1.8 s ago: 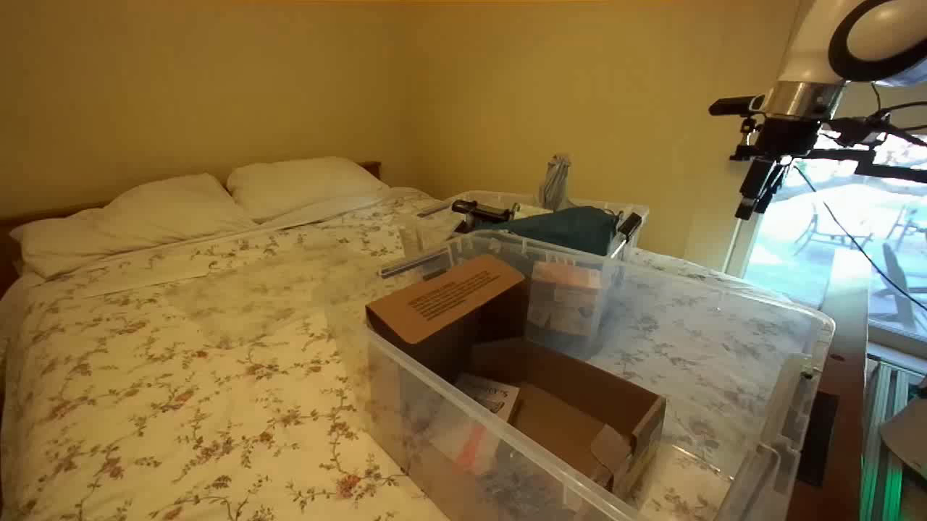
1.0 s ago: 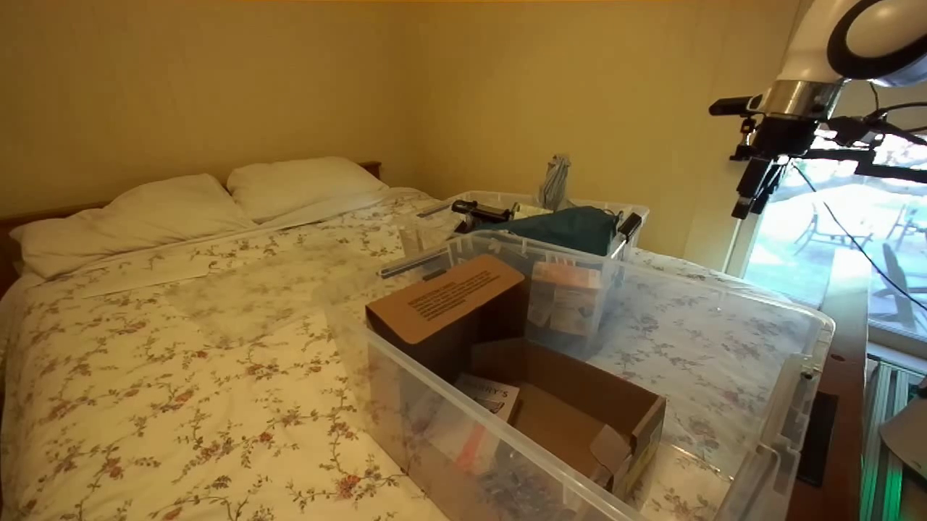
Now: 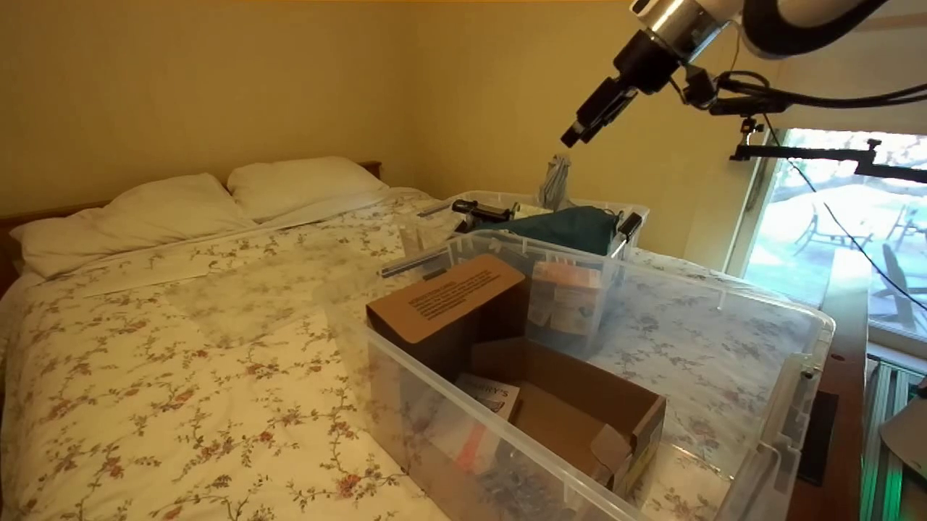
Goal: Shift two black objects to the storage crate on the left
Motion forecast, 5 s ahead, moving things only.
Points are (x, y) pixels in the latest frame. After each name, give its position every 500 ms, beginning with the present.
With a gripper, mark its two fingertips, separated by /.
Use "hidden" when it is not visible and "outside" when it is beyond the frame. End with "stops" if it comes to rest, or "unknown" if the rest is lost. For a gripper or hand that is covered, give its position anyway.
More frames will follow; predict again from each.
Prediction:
gripper: (580, 140)/(565, 144) (569, 156)/(554, 170) (578, 183)/(571, 205) (569, 212)/(567, 240) (564, 207)/(555, 232) (561, 214)/(555, 241) (565, 235)/(563, 258) (555, 241)/(552, 262) (551, 254)/(547, 272) (545, 258)/(544, 264) (551, 188)/(550, 189)

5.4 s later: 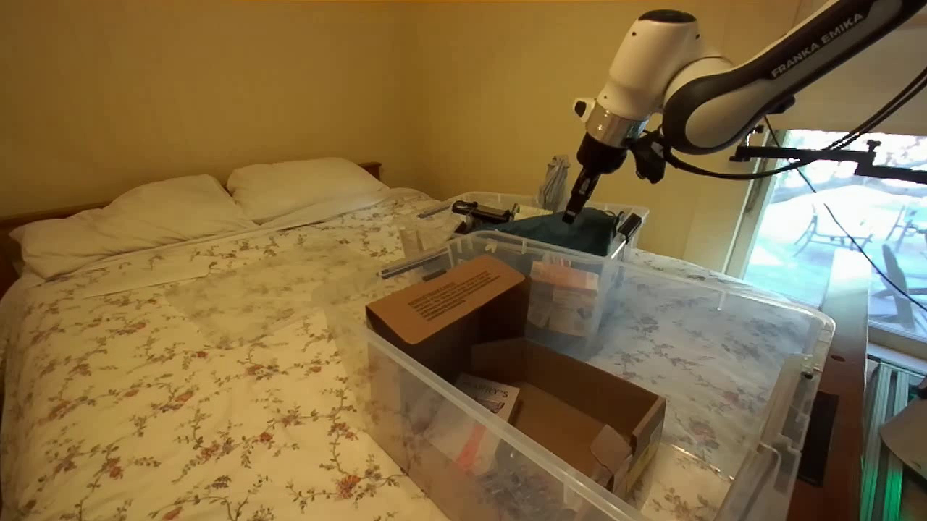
black razor cartridge box: hidden hidden hidden hidden hidden hidden hidden hidden (578, 166) (604, 186) (635, 208)
gripper: (570, 209)/(566, 218) (571, 238)/(564, 260) (546, 237)/(534, 257) (538, 237)/(523, 258) (546, 248)/(533, 267) (544, 261)/(540, 266) (533, 244)/(532, 245) (546, 180)/(546, 180) (592, 184)/(592, 184) (631, 183)/(631, 183) (641, 207)/(641, 207)

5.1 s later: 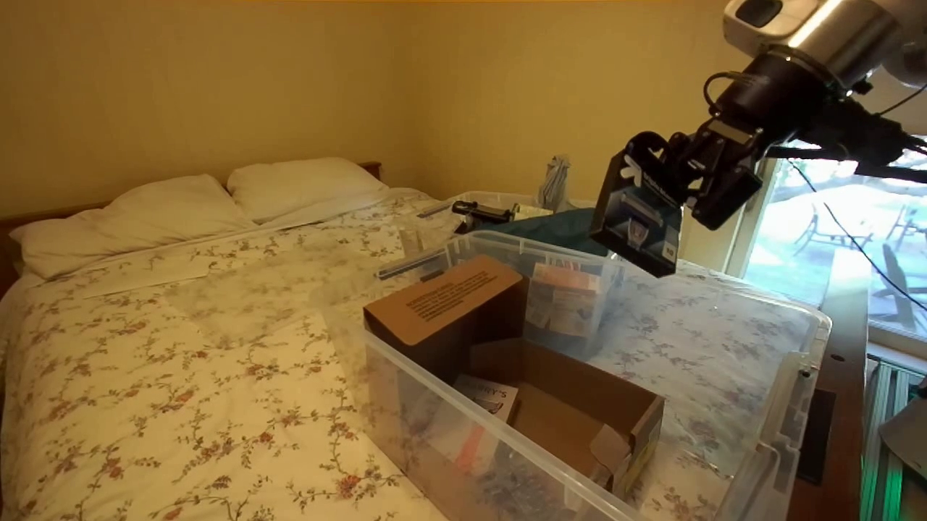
black razor cartridge box: (639, 211) (597, 276) (555, 342) (536, 390) (563, 405) (580, 418) (576, 428) (572, 437) stops
gripper: (645, 217)/(645, 217) (602, 286)/(602, 286) (541, 330)/(541, 330) (526, 367)/(533, 375) (505, 304)/(528, 334) (526, 162)/(534, 187) (545, 130)/(539, 153) (544, 165)/(540, 189) (542, 218)/(539, 235) (536, 242)/(533, 259) (531, 245)/(523, 263)

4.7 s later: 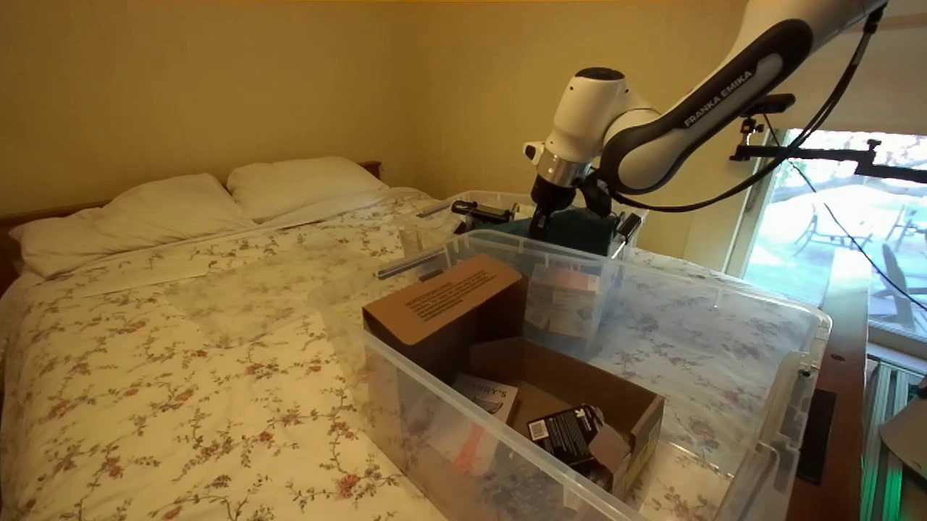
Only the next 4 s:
black bottle with red cap: hidden hidden hidden (536, 191) (542, 194) (552, 272) (545, 359) (529, 395) (519, 410)
gripper: (532, 240)/(527, 257) (532, 250)/(523, 267) (536, 256)/(531, 266) (518, 206)/(512, 215) (504, 155)/(500, 163) (505, 261)/(513, 276) (507, 377)/(522, 395) (484, 379)/(509, 405) (479, 279)/(504, 310)

